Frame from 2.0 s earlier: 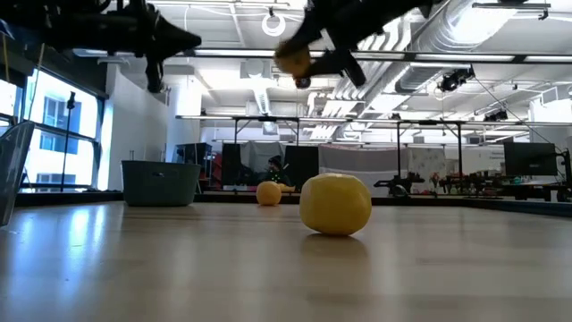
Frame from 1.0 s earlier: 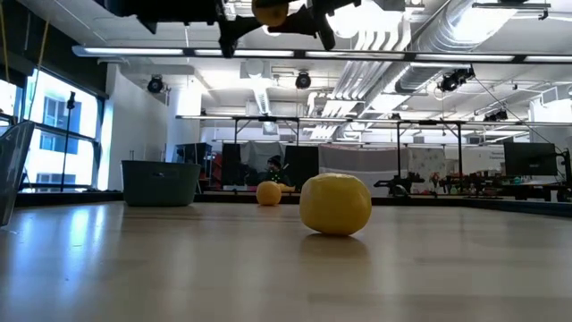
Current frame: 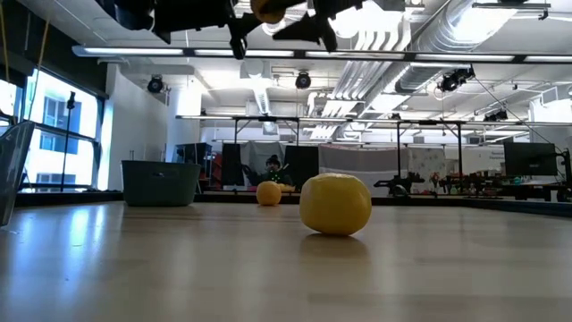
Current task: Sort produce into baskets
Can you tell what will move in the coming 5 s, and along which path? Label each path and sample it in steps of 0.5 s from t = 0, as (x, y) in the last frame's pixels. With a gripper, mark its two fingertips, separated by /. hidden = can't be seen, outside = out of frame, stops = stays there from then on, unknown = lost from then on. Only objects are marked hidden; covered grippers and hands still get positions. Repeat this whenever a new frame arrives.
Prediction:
small orange: (268, 6) (228, 55) (173, 139) (153, 165) (145, 167) hidden hidden hidden hidden hidden hidden
robot's left gripper: (279, 10)/outside (246, 50)/(248, 34) (174, 146)/(184, 141) (149, 172)/(162, 171) (141, 174)/(155, 174) (142, 168)/(157, 167) (148, 156)/(163, 153) (174, 122)/(187, 109) (166, 82)/(175, 62) (154, 77)/(161, 55) (147, 83)/(155, 63)
robot's right gripper: (260, 13)/(272, 36) (266, 31)/(280, 54) (270, 39)/(282, 57) (270, 39)/(282, 56) (270, 39)/(282, 56) (270, 40)/(282, 57) (274, 47)/(286, 62) (278, 99)/(296, 113) (263, 164)/(292, 171) (256, 184)/(285, 186) (265, 187)/(290, 190)

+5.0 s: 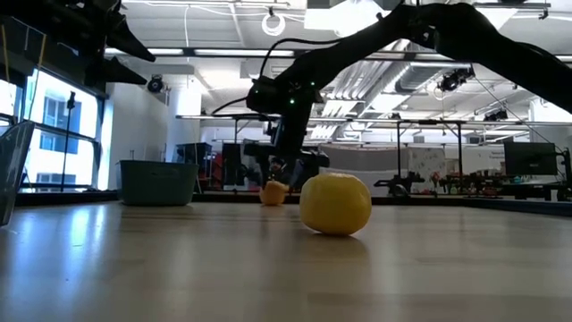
robot's left gripper: (147, 83)/(155, 63) (146, 84)/(155, 64) (146, 84)/(155, 64) (146, 84)/(155, 63) (146, 84)/(155, 64) (146, 86)/(155, 66) (166, 106)/(175, 92) (211, 106)/(213, 104) (244, 118)/(244, 118) (257, 158)/(268, 154) (255, 175)/(274, 171)
robot's right gripper: (265, 187)/(290, 190) (275, 185)/(288, 186) (268, 162)/(295, 170) (258, 162)/(283, 175) (262, 172)/(287, 182) (273, 177)/(293, 183) (287, 155)/(287, 155) (286, 167)/(286, 167) (326, 149)/(326, 149) (363, 146)/(363, 146) (366, 150)/(366, 150)

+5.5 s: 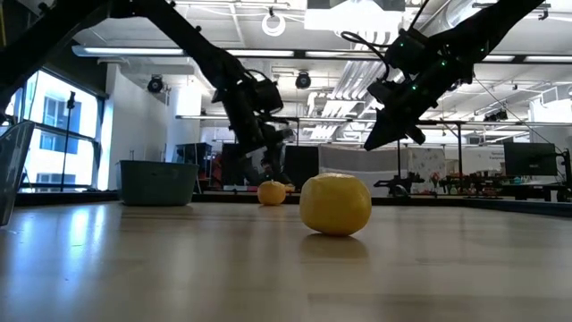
small orange: (272, 193) (270, 193) (265, 182) (236, 148) (171, 160) (164, 173) hidden hidden hidden hidden hidden
robot's left gripper: (258, 183)/(278, 176) (259, 191)/(279, 186) (261, 193)/(276, 189) (231, 143)/(244, 140) (164, 162)/(181, 160) (155, 166)/(179, 164) (158, 159)/(182, 156) (186, 124)/(194, 120) (185, 85)/(185, 84) (171, 69)/(171, 69) (168, 72)/(168, 72)
robot's right gripper: (365, 150)/(365, 150) (365, 150)/(365, 150) (365, 150)/(365, 150) (365, 149)/(365, 149) (361, 146)/(361, 146) (358, 144)/(358, 144) (357, 143)/(357, 143) (349, 137)/(349, 137) (352, 117)/(352, 117) (329, 126)/(340, 138) (313, 171)/(356, 186)

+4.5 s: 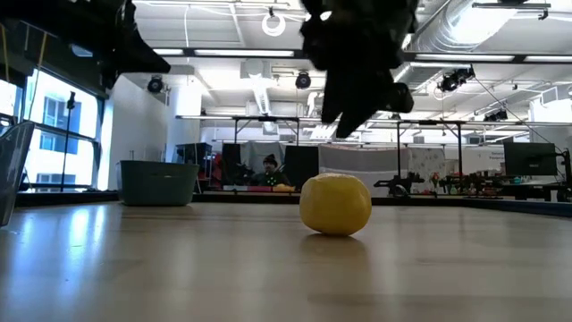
yellow lemon: (335, 205) (335, 205) (366, 206) (396, 207) (417, 207) (436, 207) (449, 208) (194, 131) (176, 122) (175, 142) (172, 154)
robot's left gripper: (171, 69)/(171, 69) (168, 72)/(168, 72) (156, 61)/(156, 61) (137, 58)/(137, 58) (136, 59)/(136, 59) (135, 62)/(135, 62) (135, 63)/(135, 63) (136, 56)/(136, 56) (123, 32)/(123, 32) stops
robot's right gripper: (329, 126)/(340, 138) (313, 171)/(356, 186) (330, 204)/(357, 210) (327, 123)/(369, 145) (384, 119)/(413, 143) (379, 230)/(425, 222) (392, 231)/(409, 229) (179, 131)/(196, 141) (168, 107)/(177, 115) (170, 126)/(177, 133) (168, 132)/(176, 140)

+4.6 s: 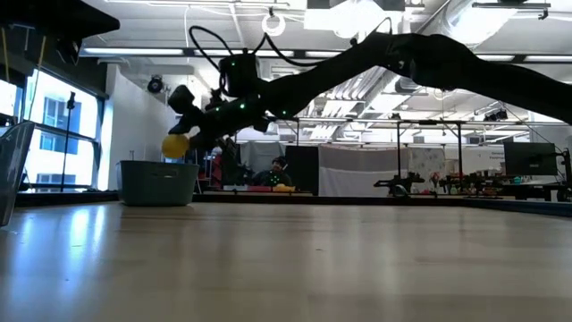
yellow lemon: (175, 146) (171, 156) (166, 166) (162, 174) (159, 178) hidden hidden hidden hidden hidden hidden
robot's left gripper: (121, 27)/(121, 27) (120, 31)/(120, 31) (121, 32)/(121, 32) (121, 37)/(121, 37) (125, 41)/(125, 40) (142, 42)/(142, 42) (143, 40)/(143, 40) (144, 55)/(144, 55) (154, 81)/(154, 81) (155, 88)/(155, 88) (150, 100)/(150, 100)
robot's right gripper: (172, 131)/(179, 138) (165, 132)/(174, 141) (155, 125)/(174, 144) (167, 145)/(169, 146) (172, 138)/(172, 138) (175, 125)/(175, 125) (163, 136)/(163, 136) (260, 109)/(260, 109) (360, 91)/(360, 91) (422, 90)/(422, 90) (435, 101)/(435, 101)

